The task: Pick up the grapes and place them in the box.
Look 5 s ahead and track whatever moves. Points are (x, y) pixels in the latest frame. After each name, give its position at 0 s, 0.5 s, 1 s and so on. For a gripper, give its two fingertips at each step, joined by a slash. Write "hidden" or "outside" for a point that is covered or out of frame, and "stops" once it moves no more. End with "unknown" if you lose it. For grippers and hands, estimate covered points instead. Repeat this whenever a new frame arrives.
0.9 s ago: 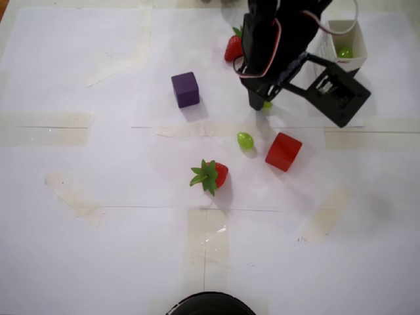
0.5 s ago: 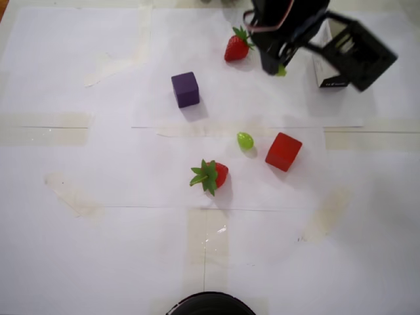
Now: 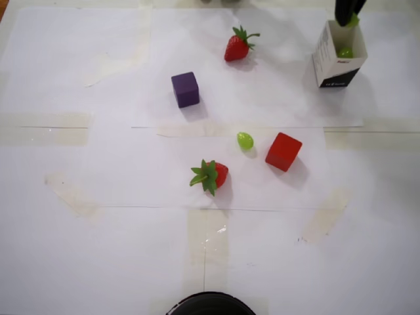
green grape: (351, 20) (347, 48) hidden hidden hidden hidden hidden hidden hidden hidden hidden
green grape: (245, 140) (245, 140) (245, 140) (245, 140) (245, 140) (247, 139) (282, 67) (325, 29) (350, 30) (344, 51) (344, 52)
black gripper: (343, 25)/(354, 16) (341, 47)/(357, 32) (298, 68)/(326, 53) (240, 136)/(268, 125) (231, 147)/(257, 139) (238, 145)/(256, 140) (275, 73)/(290, 66) (319, 34)/(331, 26) (344, 36)/(356, 26) (346, 46)/(361, 34) (333, 40)/(350, 28)

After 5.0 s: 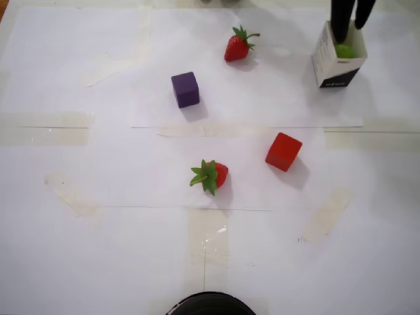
black gripper: (340, 42)/(358, 28) (233, 18)/(238, 21) (226, 32)/(230, 35) (227, 38)/(233, 37) stops

